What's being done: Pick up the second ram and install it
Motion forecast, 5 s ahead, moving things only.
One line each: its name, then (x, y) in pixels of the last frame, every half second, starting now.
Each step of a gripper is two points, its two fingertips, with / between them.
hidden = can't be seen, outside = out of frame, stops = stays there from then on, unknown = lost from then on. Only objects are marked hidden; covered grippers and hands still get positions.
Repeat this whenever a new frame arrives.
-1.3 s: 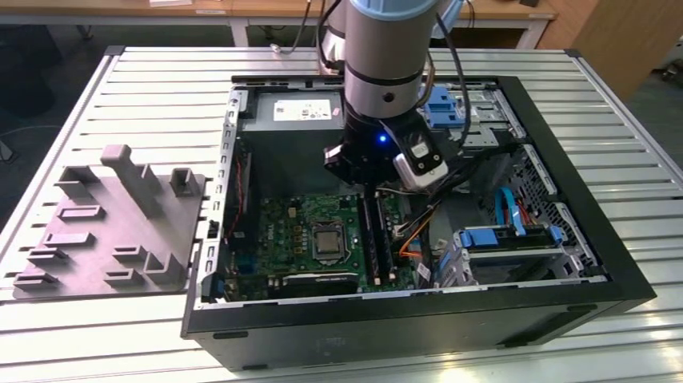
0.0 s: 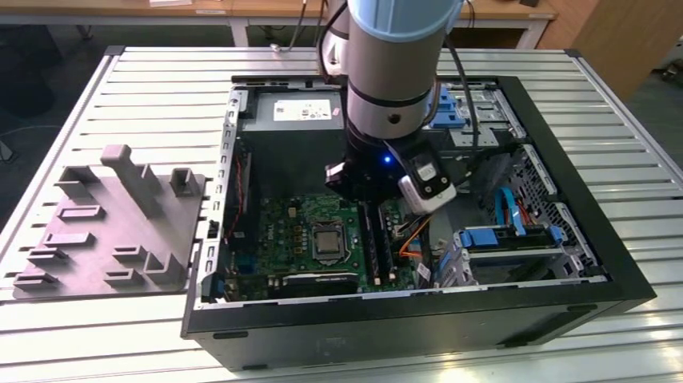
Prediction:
gripper: (373, 215)/(373, 215) (374, 219)/(374, 219) (375, 223)/(375, 223) (375, 227)/(375, 227) (375, 228)/(375, 228) (375, 228)/(375, 228) (375, 228)/(375, 228) (375, 228)/(375, 228) stops

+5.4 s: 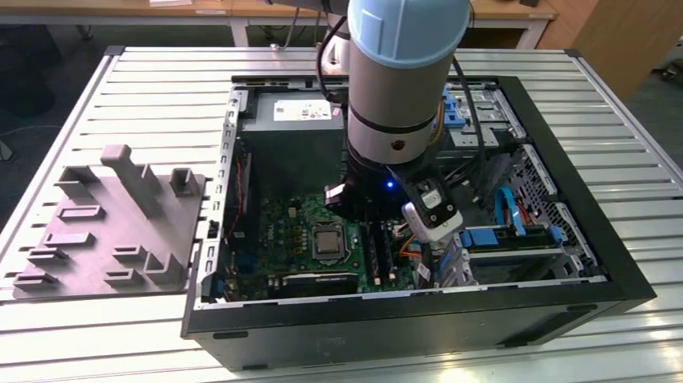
gripper: (374, 235)/(374, 235) (375, 235)/(374, 235) (375, 236)/(375, 236) (375, 239)/(375, 239) (375, 241)/(375, 241) (376, 243)/(376, 243) (376, 247)/(376, 247) (377, 250)/(376, 250) stops

